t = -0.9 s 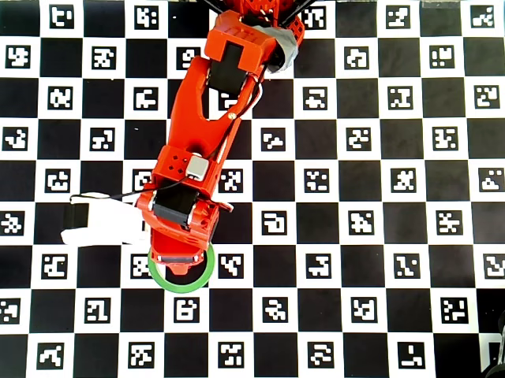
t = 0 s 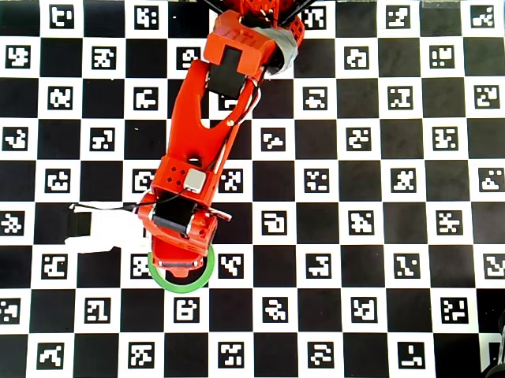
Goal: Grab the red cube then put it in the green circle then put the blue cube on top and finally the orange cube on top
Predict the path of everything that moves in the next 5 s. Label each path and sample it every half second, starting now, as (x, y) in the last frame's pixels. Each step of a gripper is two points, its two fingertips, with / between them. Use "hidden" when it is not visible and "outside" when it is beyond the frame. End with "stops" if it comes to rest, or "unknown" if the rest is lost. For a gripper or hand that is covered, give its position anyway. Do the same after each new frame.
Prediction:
red robot gripper: (181, 243)/(180, 265) (181, 243)/(180, 266) (181, 243)/(179, 289) (182, 239)/(182, 284) (186, 226)/(186, 267) (193, 197)/(193, 213) (201, 174)/(204, 179) (232, 165)/(237, 167) (242, 156)/(249, 157) (249, 146)/(257, 147) (252, 142)/(260, 143)

